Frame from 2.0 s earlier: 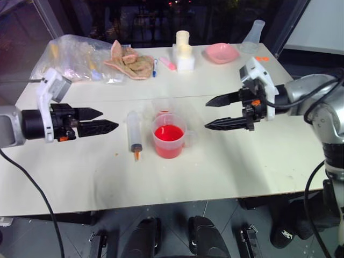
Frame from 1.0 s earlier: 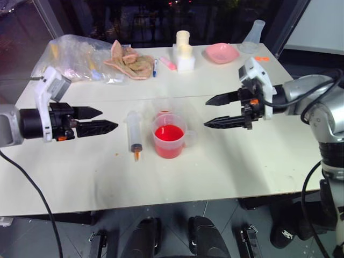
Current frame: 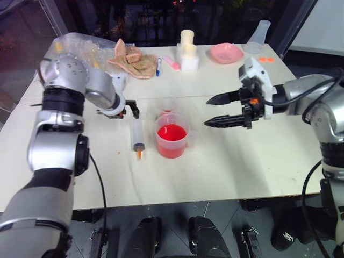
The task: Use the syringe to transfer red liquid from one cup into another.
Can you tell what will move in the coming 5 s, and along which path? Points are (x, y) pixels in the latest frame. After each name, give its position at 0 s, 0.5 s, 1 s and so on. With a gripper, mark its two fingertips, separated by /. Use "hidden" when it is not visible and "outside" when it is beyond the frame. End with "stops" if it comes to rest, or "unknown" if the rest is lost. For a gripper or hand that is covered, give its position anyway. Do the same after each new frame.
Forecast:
clear syringe with orange tip: (137, 133) (138, 133) (132, 134) (113, 101) (163, 57) (180, 94) (179, 104) (177, 108) (176, 110) stops
left gripper: (138, 118)/(110, 114) (147, 127)/(121, 128) (137, 129)/(123, 132) (119, 90)/(105, 94) (177, 53)/(162, 51) (192, 97)/(180, 85) (190, 107)/(177, 96) (189, 110)/(175, 99) (188, 113)/(173, 102) (187, 115)/(172, 104) (186, 116)/(171, 106)
right gripper: (204, 123)/(206, 103) (206, 123)/(210, 103) (206, 124)/(210, 104) (206, 121)/(211, 102) (207, 107)/(215, 89) (209, 82)/(216, 68) (191, 81)/(198, 74) (180, 84)/(187, 78) (174, 86)/(180, 82) (168, 88)/(173, 85) (168, 88)/(173, 85)

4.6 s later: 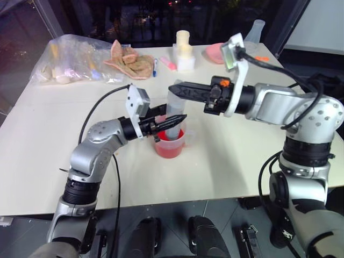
clear syringe with orange tip: (175, 112) (174, 112) (174, 112) (173, 112) (170, 106) (168, 73) (165, 55) (165, 65) (166, 71) (164, 73) (163, 76)
left gripper: (187, 115)/(172, 104) (186, 117)/(171, 106) (185, 119)/(170, 107) (184, 119)/(169, 108) (180, 113)/(166, 103) (181, 79)/(165, 72) (179, 60)/(160, 54) (177, 69)/(158, 63) (178, 74)/(160, 68) (176, 76)/(157, 71) (175, 79)/(156, 75)
right gripper: (168, 88)/(173, 85) (168, 88)/(173, 85) (168, 87)/(173, 85) (166, 88)/(172, 84) (171, 84)/(178, 79) (184, 83)/(191, 77) (183, 80)/(191, 74) (169, 61)/(178, 56) (156, 51)/(168, 46) (155, 52)/(161, 47) (157, 54)/(160, 50)

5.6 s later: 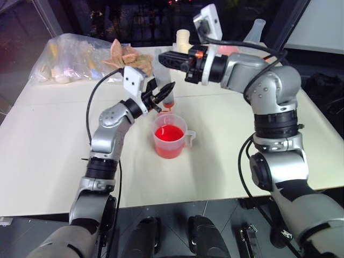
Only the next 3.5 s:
clear syringe with orange tip: (164, 80) (162, 82) (160, 81) (154, 72) (132, 68) (110, 86) (111, 106) (111, 126)
left gripper: (175, 82)/(156, 77) (174, 82)/(155, 77) (172, 80)/(153, 76) (166, 71)/(146, 68) (143, 66)/(124, 64) (120, 80)/(103, 79) (123, 92)/(101, 93) (126, 104)/(100, 106)
right gripper: (159, 58)/(161, 55) (158, 61)/(161, 58) (161, 64)/(167, 60) (175, 63)/(183, 60) (189, 66)/(200, 62) (185, 85)/(198, 74) (186, 105)/(193, 87) (187, 125)/(189, 100)

